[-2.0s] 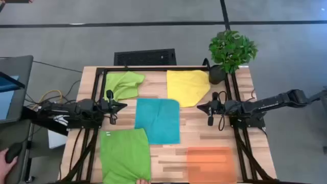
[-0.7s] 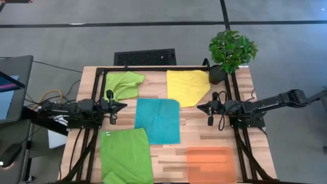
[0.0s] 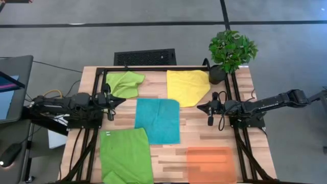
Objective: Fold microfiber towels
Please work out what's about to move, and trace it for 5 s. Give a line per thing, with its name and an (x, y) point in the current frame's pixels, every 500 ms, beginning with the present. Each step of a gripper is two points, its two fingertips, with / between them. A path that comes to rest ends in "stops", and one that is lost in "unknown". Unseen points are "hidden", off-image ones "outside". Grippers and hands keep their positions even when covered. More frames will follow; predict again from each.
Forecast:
robot's left gripper: (127, 99)/(127, 99) (135, 103)/(135, 103) (139, 101)/(139, 101) (138, 98)/(138, 98) (136, 105)/(137, 106) (133, 101)/(137, 103) (137, 100)/(141, 102) stops
robot's right gripper: (197, 107)/(197, 106) (197, 107)/(197, 106) (195, 107)/(195, 106) (199, 102)/(199, 102) stops

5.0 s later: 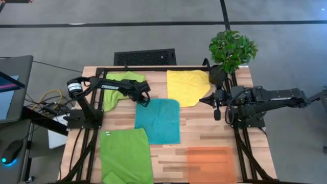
robot's left gripper: (139, 99)/(141, 100) (146, 97)/(146, 97) (154, 101)/(154, 101) (155, 111)/(155, 111) (154, 117)/(154, 118) (154, 118)/(154, 118) (151, 115)/(151, 115) (148, 113)/(148, 113) (147, 112)/(147, 112) (146, 112)/(146, 112) (146, 110)/(146, 110)
robot's right gripper: (200, 101)/(200, 100) (197, 102)/(197, 100) (189, 104)/(190, 98) (179, 108)/(179, 102) (168, 109)/(168, 103) (165, 107)/(164, 102) (168, 105)/(167, 99) (173, 105)/(171, 100) (172, 106)/(170, 101) (175, 105)/(175, 103) (178, 101)/(178, 100)

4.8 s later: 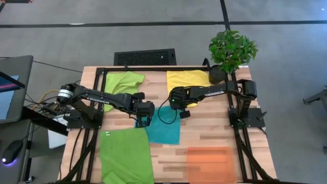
teal microfiber towel: (160, 124) (161, 120) (162, 120) (163, 124) (163, 125) (163, 126) (163, 126) (163, 125) (163, 124) (161, 118) (160, 116)
robot's left gripper: (146, 112)/(146, 112) (144, 106)/(144, 106) (143, 109)/(143, 109) (142, 121)/(142, 121) (142, 129)/(142, 129) (142, 129)/(143, 130) (143, 132)/(143, 137) (150, 122)/(151, 127) (153, 122)/(153, 127) (151, 113)/(152, 117) (150, 110)/(151, 115)
robot's right gripper: (178, 105)/(178, 104) (179, 97)/(178, 97) (177, 100)/(177, 100) (178, 115)/(178, 115) (178, 122)/(178, 122) (178, 124)/(178, 122) (179, 126)/(177, 120) (179, 124)/(177, 118) (181, 123)/(179, 117) stops

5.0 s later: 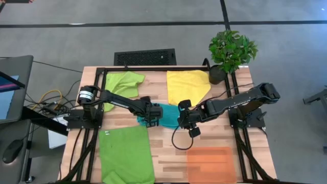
teal microfiber towel: (160, 116) (159, 116) (159, 116) (159, 116) (159, 116) (159, 116) (159, 116) (160, 115) (163, 115) (167, 116) (170, 116)
robot's left gripper: (150, 110)/(151, 115) (140, 105)/(143, 109) (134, 112)/(138, 114) (134, 112)/(138, 114) (136, 113)/(139, 115) (137, 113)/(140, 115) (137, 112)/(140, 114) (140, 113)/(140, 113) (150, 110)/(150, 110) (162, 114)/(162, 114) (177, 115)/(177, 116)
robot's right gripper: (182, 123)/(180, 117) (182, 122)/(180, 116) (182, 122)/(180, 116) (182, 121)/(180, 115) (182, 121)/(180, 115) (182, 121)/(180, 115) (182, 121)/(180, 115) (182, 121)/(180, 115) (184, 118)/(183, 112) (187, 113)/(186, 107) (189, 113)/(188, 107)

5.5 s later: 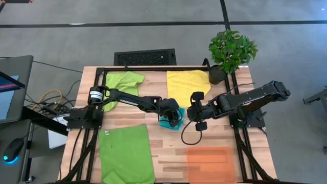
teal microfiber towel: (172, 117) (172, 117) (172, 117) (172, 117) (172, 117) (172, 117) (172, 116) (173, 116) (175, 118) (178, 123) (181, 127)
robot's left gripper: (177, 115)/(178, 117) (176, 115)/(177, 119) (161, 109)/(162, 115) (152, 117)/(154, 123) (150, 121)/(152, 127) stops
robot's right gripper: (190, 114)/(189, 108) (190, 114)/(189, 108) (193, 124)/(191, 118) (184, 131)/(181, 126) (182, 128)/(179, 124) (183, 127)/(180, 123) (182, 124)/(180, 120) (182, 122)/(181, 120) (184, 125)/(184, 125) (186, 128)/(186, 127) (188, 129)/(188, 128)

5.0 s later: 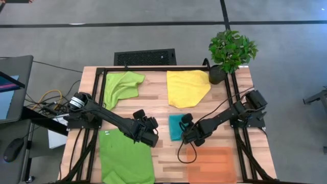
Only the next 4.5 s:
robot's right gripper: (188, 129)/(188, 128) (190, 129)/(187, 126) (193, 134)/(190, 129) (188, 125)/(186, 120) (182, 127)/(180, 122) (181, 129)/(178, 125) (182, 128)/(179, 124) (181, 126)/(180, 124) (181, 124)/(181, 124) (183, 121)/(183, 121)

